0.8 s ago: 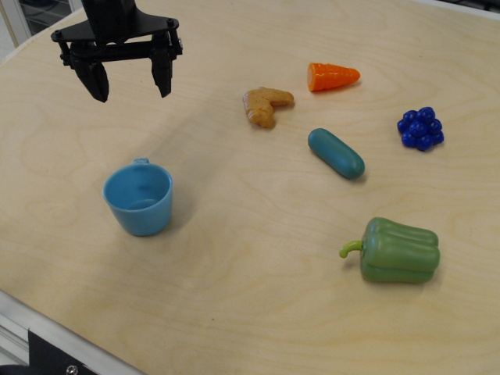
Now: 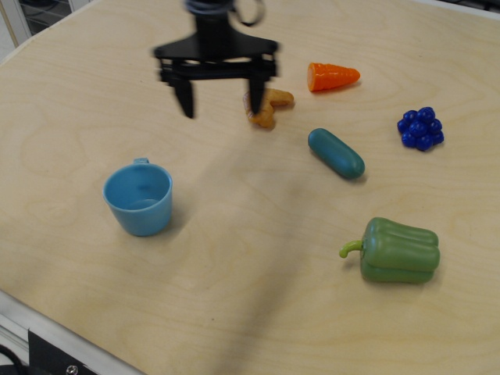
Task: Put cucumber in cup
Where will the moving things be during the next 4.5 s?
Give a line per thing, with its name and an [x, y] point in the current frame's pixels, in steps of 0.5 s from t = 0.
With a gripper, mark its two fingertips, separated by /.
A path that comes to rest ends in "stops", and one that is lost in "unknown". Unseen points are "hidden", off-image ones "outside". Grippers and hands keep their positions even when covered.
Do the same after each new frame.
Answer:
teal-green toy cucumber: [337, 154] [337, 154] [337, 154] [335, 153] [316, 155] [247, 137] [172, 135] [141, 145] [140, 168] [142, 181]
black robot gripper: [190, 117]/[255, 114] [283, 139]/[343, 130] [305, 146]/[357, 136] [317, 161]/[364, 150] [296, 160]/[332, 151] [226, 141]/[259, 133] [152, 138]/[187, 130] [120, 147]/[155, 139] [114, 161]/[158, 151] [101, 163]/[162, 146]

